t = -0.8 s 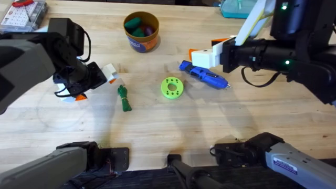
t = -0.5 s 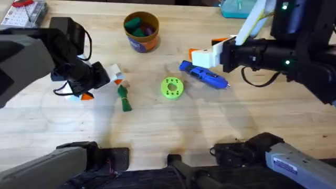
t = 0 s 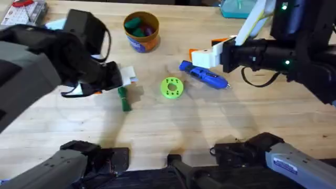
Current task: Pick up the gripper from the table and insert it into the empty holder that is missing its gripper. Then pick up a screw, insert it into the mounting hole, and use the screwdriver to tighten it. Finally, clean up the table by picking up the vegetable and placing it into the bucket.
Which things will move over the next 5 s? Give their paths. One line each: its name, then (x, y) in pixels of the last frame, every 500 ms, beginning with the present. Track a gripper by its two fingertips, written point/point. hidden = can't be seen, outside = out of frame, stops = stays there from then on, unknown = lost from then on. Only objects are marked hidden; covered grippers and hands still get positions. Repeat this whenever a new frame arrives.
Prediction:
green toy vegetable bundle: (124, 98) (124, 98) (127, 98) hidden hidden (143, 26) (145, 24) stops
left gripper: (132, 83)/(102, 93) (142, 90)/(113, 99) (131, 98)/(122, 101) (137, 70)/(129, 72) (143, 42)/(135, 44) (153, 22)/(130, 28) (141, 20)/(110, 25) (122, 49)/(90, 48) (123, 49)/(91, 48) (121, 50)/(89, 49) (120, 51)/(87, 50)
right gripper: (190, 49)/(212, 40) (190, 49)/(212, 40) (190, 49)/(212, 40) (190, 49)/(212, 40) (190, 49)/(212, 40) (190, 50)/(212, 41) (190, 47)/(211, 39) (191, 45)/(213, 37) (191, 45)/(213, 37) (196, 47)/(218, 40) (202, 50)/(224, 43)

